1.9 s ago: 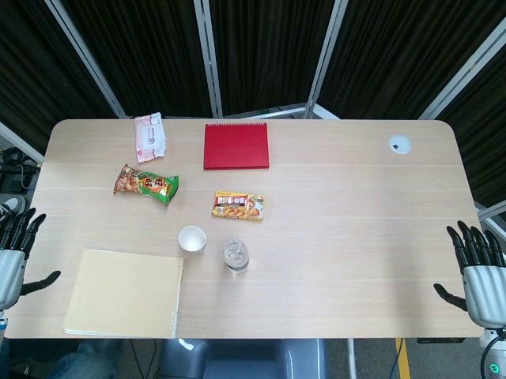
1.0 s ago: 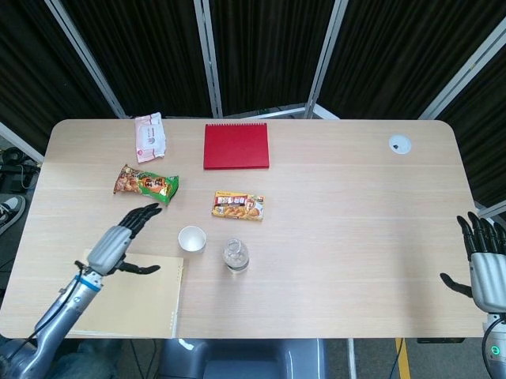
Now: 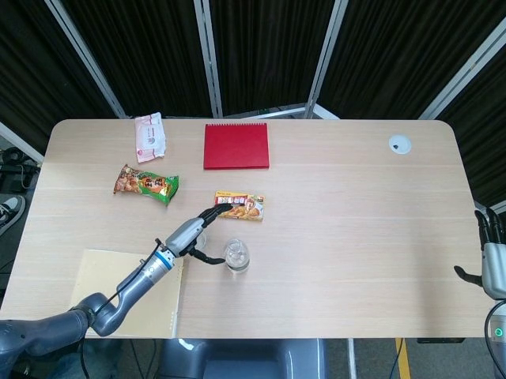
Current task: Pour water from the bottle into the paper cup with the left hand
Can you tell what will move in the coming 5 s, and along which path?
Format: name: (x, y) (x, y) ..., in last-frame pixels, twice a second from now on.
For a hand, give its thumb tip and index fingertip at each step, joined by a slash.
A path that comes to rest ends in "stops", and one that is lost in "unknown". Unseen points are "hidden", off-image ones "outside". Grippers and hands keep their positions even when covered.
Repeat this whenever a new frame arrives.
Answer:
clear plastic water bottle: (236, 255) (240, 256) (240, 256) (239, 254) (239, 248) (223, 217) (157, 197) (123, 211) (145, 212) (151, 213) (152, 212)
left robot hand: (225, 260)/(232, 208) (237, 268)/(244, 217) (243, 273)/(253, 221) (249, 266)/(255, 247) (253, 258)/(256, 248) (238, 228)/(242, 216) (172, 207)/(174, 194) (134, 221)/(137, 201) (153, 227)/(160, 202) (155, 227)/(165, 203) (153, 226)/(166, 202)

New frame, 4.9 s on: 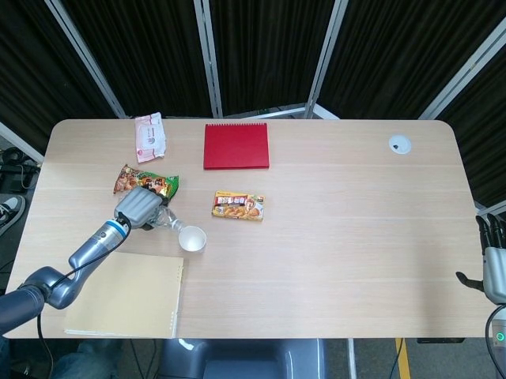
clear plastic water bottle: (153, 213) (146, 209) (147, 208) (148, 207) (147, 205) (147, 205) (147, 208) (149, 207) (154, 205) (161, 212) (162, 216)
left robot hand: (154, 227)/(167, 202) (147, 223)/(161, 201) (148, 223)/(163, 200) (149, 222)/(164, 199) (148, 221)/(163, 197) (148, 220)/(162, 197) (147, 222)/(161, 197) (156, 216)/(164, 197) (170, 208)/(169, 199) (175, 215)/(173, 199) (174, 222)/(166, 178)

